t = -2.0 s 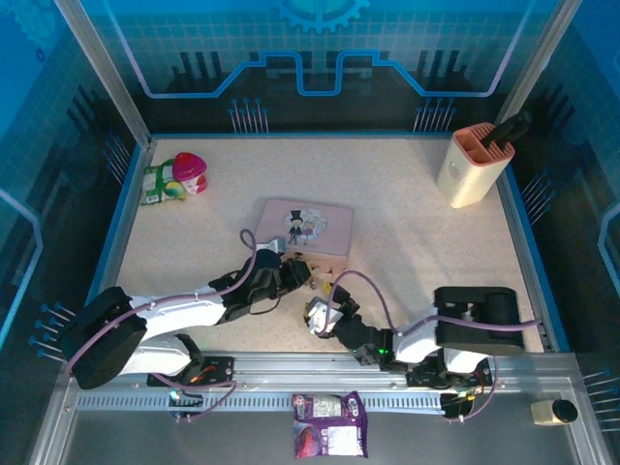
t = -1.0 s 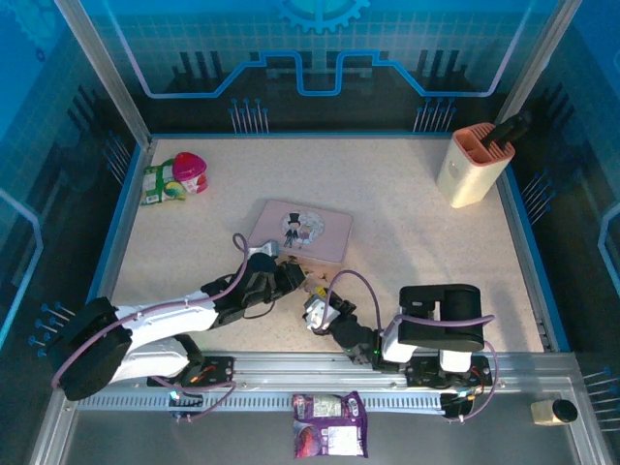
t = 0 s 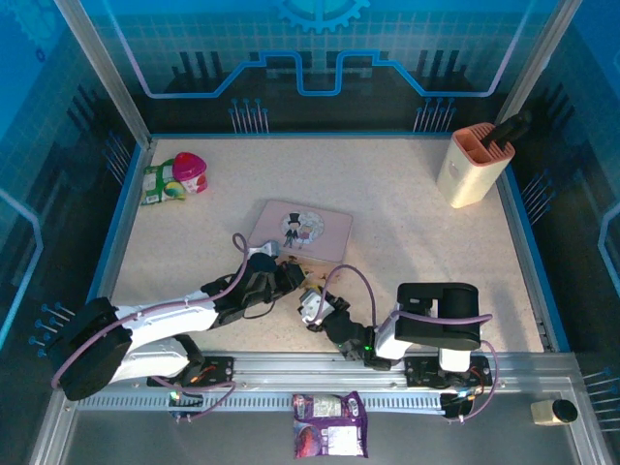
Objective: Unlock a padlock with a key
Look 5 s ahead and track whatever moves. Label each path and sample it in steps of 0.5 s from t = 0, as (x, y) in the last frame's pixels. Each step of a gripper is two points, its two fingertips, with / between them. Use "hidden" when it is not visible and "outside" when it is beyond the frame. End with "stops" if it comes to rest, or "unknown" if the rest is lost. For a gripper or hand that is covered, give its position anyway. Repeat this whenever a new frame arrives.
pink tin box: (300, 240) (301, 240) (301, 240) (302, 239) (304, 238) (308, 232) (312, 226) stops
brass padlock: (300, 277) (300, 277) (301, 277) (303, 278) (306, 278) (315, 273) (324, 268) stops
small key: (307, 290) (307, 290) (307, 290) (308, 293) (312, 293) (320, 288) (329, 284) stops
robot's left gripper: (299, 270)/(301, 269) (299, 270)/(301, 269) (300, 272)/(302, 271) (297, 276)/(305, 272) (287, 269)/(300, 261) (258, 259)/(276, 248) (260, 262)/(282, 253) (259, 260)/(281, 251) (256, 250)/(279, 241) (260, 242)/(283, 233) (263, 244)/(286, 236)
robot's right gripper: (309, 288)/(314, 285) (309, 287)/(311, 286) (309, 290)/(310, 290) (309, 294)/(310, 294) (314, 295)/(314, 295) (334, 284)/(334, 284) (339, 280)/(339, 280) (330, 282)/(339, 282) (338, 264)/(347, 265) (331, 258)/(339, 258) (328, 263)/(334, 263)

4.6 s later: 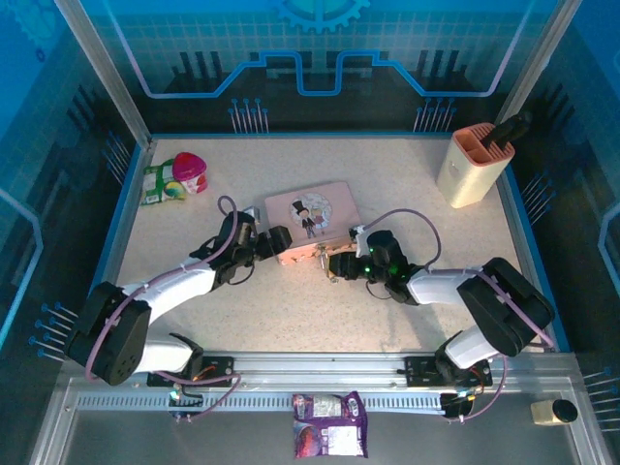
brass padlock: (327, 265) (327, 266) (326, 266) (326, 266) (326, 266) (330, 262) (335, 257) (337, 255) (340, 252) (345, 248) (352, 249)
small key: (333, 280) (332, 281) (331, 281) (329, 282) (327, 281) (327, 277) (328, 272) (328, 268) (329, 264) (332, 259) (338, 259)
robot's left gripper: (261, 242)/(285, 234) (264, 244)/(287, 236) (267, 244)/(289, 236) (269, 242)/(291, 234) (272, 243)/(292, 233) (282, 247)/(301, 238) (287, 248)/(306, 239) stops
robot's right gripper: (330, 259)/(337, 259) (327, 262)/(333, 262) (325, 260)/(329, 260) (326, 259)/(326, 259) (328, 259)/(328, 259) (335, 255)/(335, 256) (340, 251)/(341, 251) (342, 250)/(342, 250) (347, 246)/(347, 246) (352, 244)/(352, 245) (361, 247)/(361, 248)

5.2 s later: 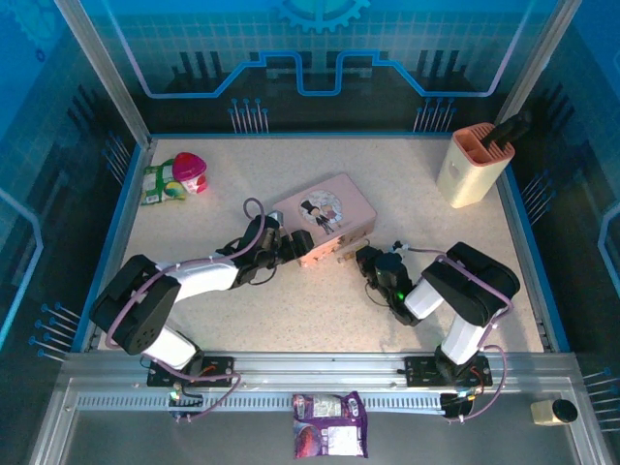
brass padlock: (356, 250) (360, 245) (377, 265) (392, 284) (392, 296) (387, 300) stops
small key: (341, 260) (349, 258) (375, 281) (391, 299) (392, 311) (389, 314) stops
robot's left gripper: (287, 246)/(308, 238) (267, 239)/(292, 235) (265, 253)/(292, 256) (258, 256)/(287, 261) (252, 257)/(281, 262) (241, 257)/(273, 259) (237, 257)/(269, 258) (214, 239)/(251, 233) (189, 238)/(226, 227) (199, 225)/(234, 224) (192, 220)/(227, 218)
robot's right gripper: (363, 248)/(363, 248) (367, 240)/(367, 240) (384, 256)/(384, 256) (397, 280)/(398, 280) (397, 289)/(397, 289) (387, 290)/(388, 290) (383, 284)/(393, 285) (405, 250)/(427, 251) (405, 258)/(440, 260) (406, 242)/(445, 239) (413, 236)/(449, 234)

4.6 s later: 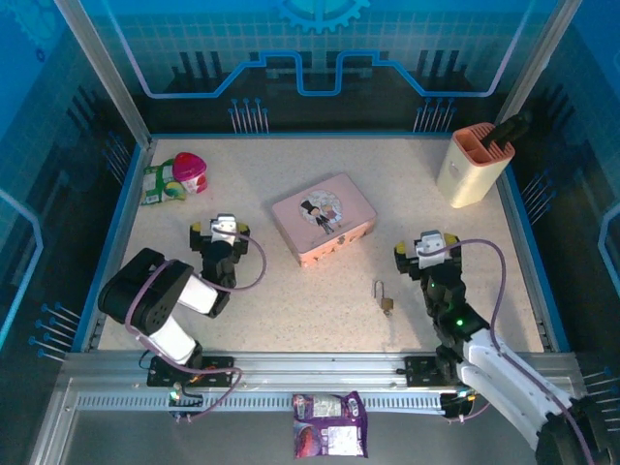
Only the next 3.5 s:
robot's left gripper: (197, 225)/(232, 223) (191, 216)/(226, 213) stops
robot's right gripper: (408, 241)/(446, 238) (409, 235)/(445, 232) (404, 213)/(438, 212) (408, 214)/(442, 215) stops

